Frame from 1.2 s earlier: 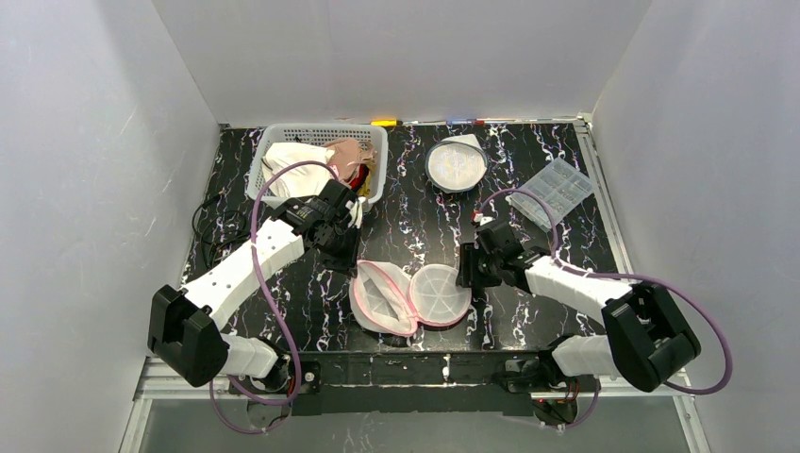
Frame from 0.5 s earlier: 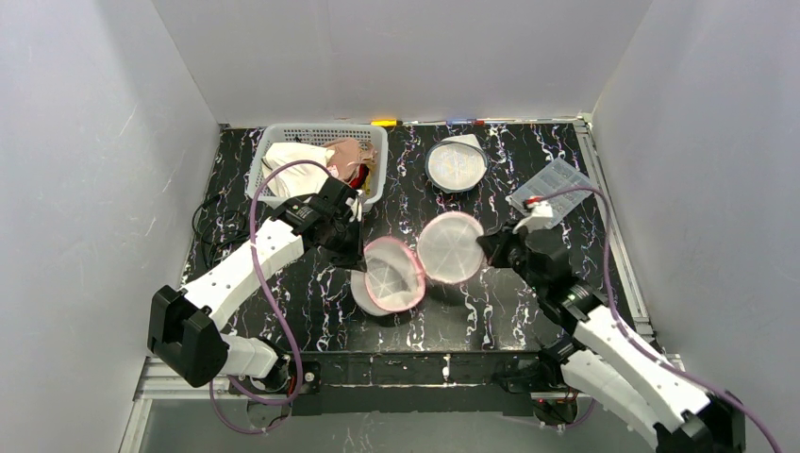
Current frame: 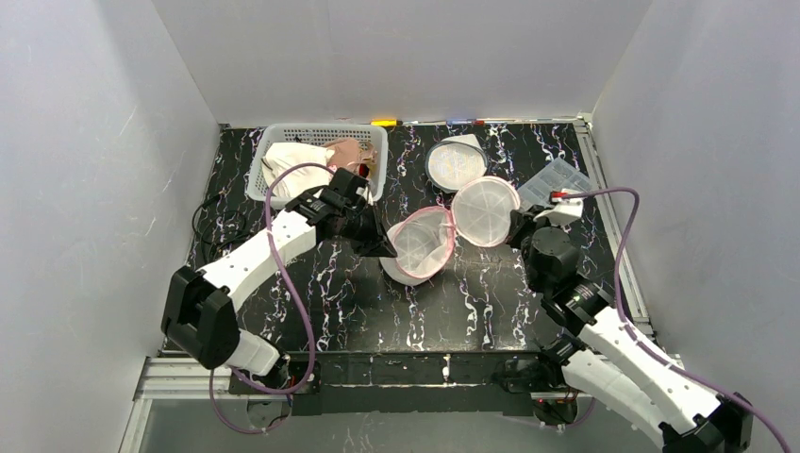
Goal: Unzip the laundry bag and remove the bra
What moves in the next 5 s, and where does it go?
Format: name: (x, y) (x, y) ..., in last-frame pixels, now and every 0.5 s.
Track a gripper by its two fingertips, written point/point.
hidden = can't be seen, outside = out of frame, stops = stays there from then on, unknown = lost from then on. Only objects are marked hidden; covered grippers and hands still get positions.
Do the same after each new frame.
pink-trimmed white mesh laundry bag: (450, 230) (438, 235) (440, 238) (446, 241) (443, 245) (440, 249) (436, 253) (432, 259) stops
robot's left gripper: (395, 254)/(396, 254) (403, 251)/(404, 250) (405, 241)/(406, 240) (404, 262)/(406, 261) (406, 260)/(407, 259) (406, 263)/(407, 262) (404, 267)/(405, 266) (405, 268)/(406, 267) (392, 273)/(397, 271) (358, 258)/(383, 252) (316, 252)/(348, 246)
robot's right gripper: (515, 211)/(515, 211) (489, 205)/(489, 205) (505, 184)/(505, 184) (491, 204)/(491, 204) (473, 220)/(473, 220) (454, 232)/(454, 232) (464, 212)/(464, 212) (427, 238)/(437, 231) (410, 244)/(440, 227) (441, 241)/(472, 233) (481, 233)/(509, 242)

